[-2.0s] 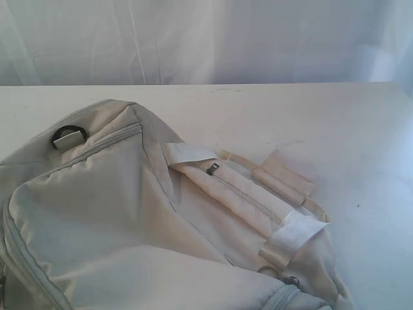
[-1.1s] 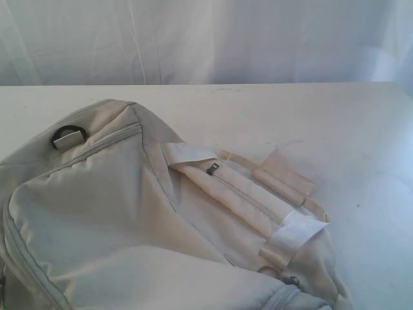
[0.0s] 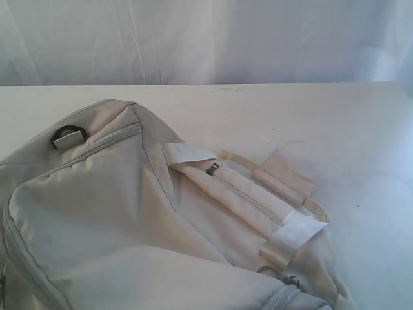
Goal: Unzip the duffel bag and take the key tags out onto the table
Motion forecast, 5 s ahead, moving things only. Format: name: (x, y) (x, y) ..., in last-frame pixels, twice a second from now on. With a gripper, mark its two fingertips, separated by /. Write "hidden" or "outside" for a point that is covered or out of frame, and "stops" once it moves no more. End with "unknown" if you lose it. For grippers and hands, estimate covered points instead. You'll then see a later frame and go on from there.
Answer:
beige duffel bag: (152, 229) (152, 229) (152, 229) (152, 229) (152, 229) (165, 225) (174, 220) (174, 220) (174, 219) (174, 217) (187, 209)
robot's left gripper: outside outside (37, 168)/(39, 169) (75, 184)/(77, 186) (80, 184)/(82, 186) (81, 181)/(82, 183) (70, 177)/(72, 179) (43, 111)/(46, 111) (34, 113)/(73, 123) (57, 142)/(61, 143) (53, 131)/(58, 131)
robot's right gripper: outside outside (320, 220)/(322, 220) (271, 243)/(303, 255) (273, 215)/(274, 216) (279, 112)/(279, 112) (270, 104)/(279, 105) (286, 65)/(336, 71) (307, 170)/(361, 177) (321, 192)/(329, 193) (327, 125)/(330, 124)

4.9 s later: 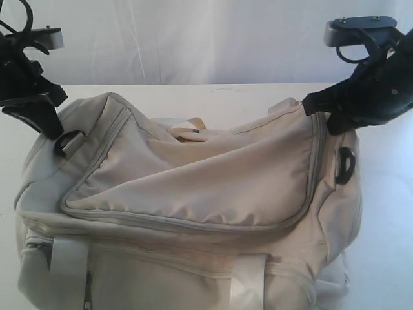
robot's left gripper: (54, 134)/(59, 135) (43, 152)/(49, 152) (38, 41)/(73, 38) (225, 114)/(249, 105) (251, 116)/(275, 107) (272, 108)/(275, 106) (278, 98)/(279, 97) (278, 83)/(279, 82) stops
robot's right gripper: (331, 129)/(334, 129) (317, 120)/(320, 119) (323, 76)/(361, 73) (359, 60)/(402, 58) (347, 100)/(388, 96) (343, 96)/(384, 93) (332, 69)/(371, 67) (293, 80)/(324, 83) (287, 101)/(311, 103) (297, 91)/(297, 91) (298, 80)/(301, 80)

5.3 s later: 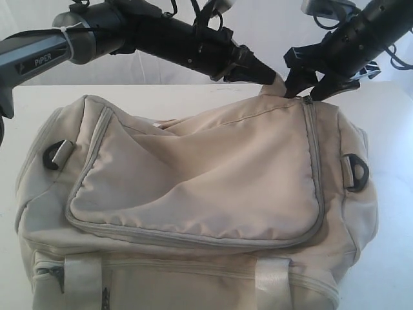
robot's left gripper: (278, 78)/(279, 77) (278, 77)/(279, 77) (276, 79)/(277, 79) (275, 79)/(277, 78) (275, 79)/(277, 78) (275, 79)/(277, 78) (275, 79)/(277, 78) (275, 79)/(277, 78) (275, 77)/(276, 77) (271, 74)/(272, 74) (266, 74)/(268, 73)
robot's right gripper: (280, 97)/(308, 100) (293, 104)/(294, 104) (304, 70)/(304, 70) (312, 75)/(312, 75) (321, 108)/(322, 108) (324, 135)/(324, 135) (316, 137)/(332, 139) (320, 142)/(324, 143) (332, 142)/(333, 142) (351, 199)/(352, 199) (326, 281)/(327, 281)

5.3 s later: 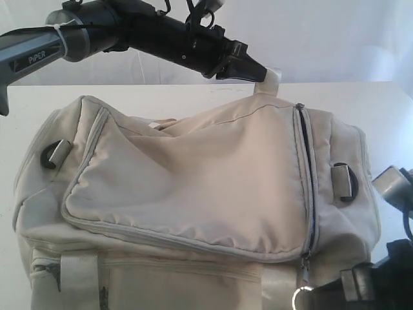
robot's left gripper: (266, 75)/(268, 74) (253, 60)/(264, 57) (208, 75)/(224, 73) (171, 104)/(188, 104) (227, 296)/outside (290, 297)/outside (280, 273)/outside (286, 280)/outside (301, 292)/outside (313, 302)/outside (325, 297)/(329, 301)
robot's right gripper: outside outside outside outside (323, 203)/(363, 196) (310, 185)/(349, 181) (305, 175)/(344, 173) stops

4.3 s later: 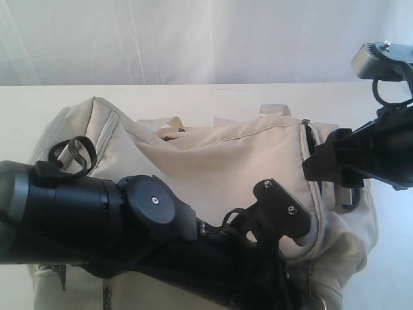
robot's left gripper: (307, 298)/outside (318, 305)/(322, 309) outside outside outside (210, 292)/(213, 297) (107, 252)/(109, 257) (9, 227)/(12, 232) outside outside (31, 236)/(33, 239)
robot's right gripper: (304, 173)/(343, 171) (304, 172)/(343, 171) (304, 172)/(343, 171) (282, 205)/(317, 202) (287, 224)/(289, 224) (288, 223)/(289, 223) (289, 223)/(290, 223) (289, 223)/(290, 223) (290, 223)/(290, 223) (273, 199)/(309, 191) (284, 160)/(322, 148)

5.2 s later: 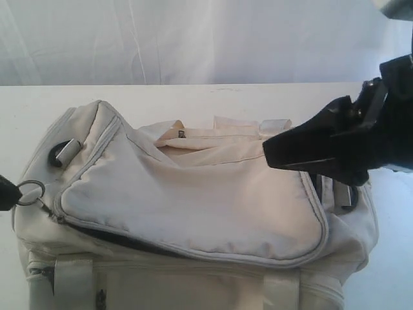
robot's left gripper: (9, 195)/(12, 198) (17, 211)/(19, 214) outside/(1, 203) outside (22, 152)/(26, 154) (42, 127)/(45, 129) (53, 144)/(55, 145) (38, 147)/(40, 148) (42, 120)/(44, 122) (66, 103)/(68, 104) (80, 95)/(82, 95)
robot's right gripper: (265, 153)/(299, 139) (148, 194)/(182, 156) (90, 257)/(121, 210) (113, 246)/(114, 244) (119, 252)/(120, 250) (118, 249)/(120, 247) (121, 255)/(124, 250) (67, 224)/(98, 190) (76, 223)/(79, 220) (67, 226)/(70, 223) (69, 227)/(72, 224)

